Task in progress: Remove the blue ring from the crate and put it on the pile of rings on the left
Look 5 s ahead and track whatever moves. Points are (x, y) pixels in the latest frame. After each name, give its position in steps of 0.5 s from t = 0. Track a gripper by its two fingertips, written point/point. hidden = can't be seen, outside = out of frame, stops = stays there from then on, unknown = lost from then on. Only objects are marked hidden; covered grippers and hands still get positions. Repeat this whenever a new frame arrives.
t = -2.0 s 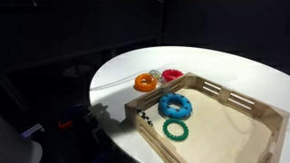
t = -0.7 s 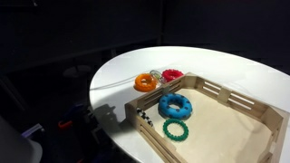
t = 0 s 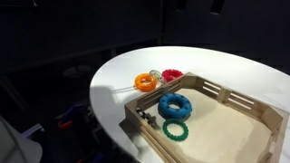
gripper: (214, 14)/(182, 12) (222, 33)/(189, 27) (221, 35)/(188, 29) (224, 58)/(192, 47) (216, 89)/(187, 73) (211, 111)/(183, 91) (211, 118)/(182, 97) (210, 120)/(181, 99) (207, 122)/(180, 102) (203, 123)/(179, 104) (194, 123)/(182, 113)

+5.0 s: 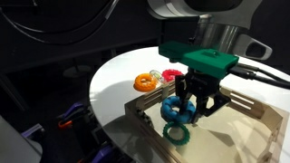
blue spotted ring: (178, 110) (180, 107) (183, 96) (175, 84) (162, 73) (149, 68) (144, 66) (144, 66) (146, 66) (148, 67) (150, 67)
gripper: (194, 123)/(182, 113) (193, 120)/(184, 113) (197, 108)/(188, 102) (188, 94)/(180, 89) (174, 80)/(166, 76) (159, 76)/(153, 72) (153, 75)/(148, 70) (153, 75)/(148, 70) (153, 74)/(147, 70) (155, 70)/(149, 67) (159, 74)/(153, 70)

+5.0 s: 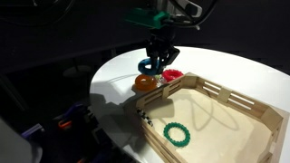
blue spotted ring: (150, 67) (151, 75) stops
wooden crate: (209, 125) (209, 125) (209, 125) (209, 125) (209, 125) (209, 125) (209, 125) (209, 125) (199, 128) (200, 127) (207, 124)
green bumpy ring: (177, 134) (177, 134) (177, 134) (177, 134) (177, 134) (177, 134) (177, 134) (177, 134) (164, 129) (165, 128) (174, 128)
black and white striped ring: (144, 118) (144, 118) (144, 118) (144, 118) (144, 118) (144, 118) (144, 118) (144, 118) (135, 112) (139, 112) (148, 115)
gripper: (159, 74)/(153, 70) (165, 75)/(151, 67) (174, 69)/(157, 60) (184, 67)/(166, 58) (186, 71)/(169, 62) (185, 76)/(168, 66) (188, 81)/(172, 71) (187, 82)/(175, 75) (183, 81)/(180, 79) (184, 80)/(182, 79) (185, 79)/(182, 78)

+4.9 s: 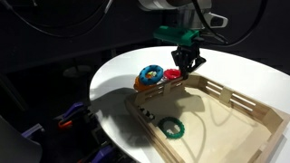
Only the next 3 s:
wooden crate: (206, 125) (217, 119) (225, 114) (226, 112) stops
green bumpy ring: (171, 128) (189, 128) (204, 124) (206, 122) stops
black and white striped ring: (145, 115) (162, 119) (177, 119) (180, 117) stops
gripper: (185, 79)/(182, 78) (186, 78)/(184, 77) (187, 76)/(185, 75) (193, 74)/(185, 72) (202, 71)/(181, 67) (193, 68)/(172, 61) (189, 60)/(167, 52)

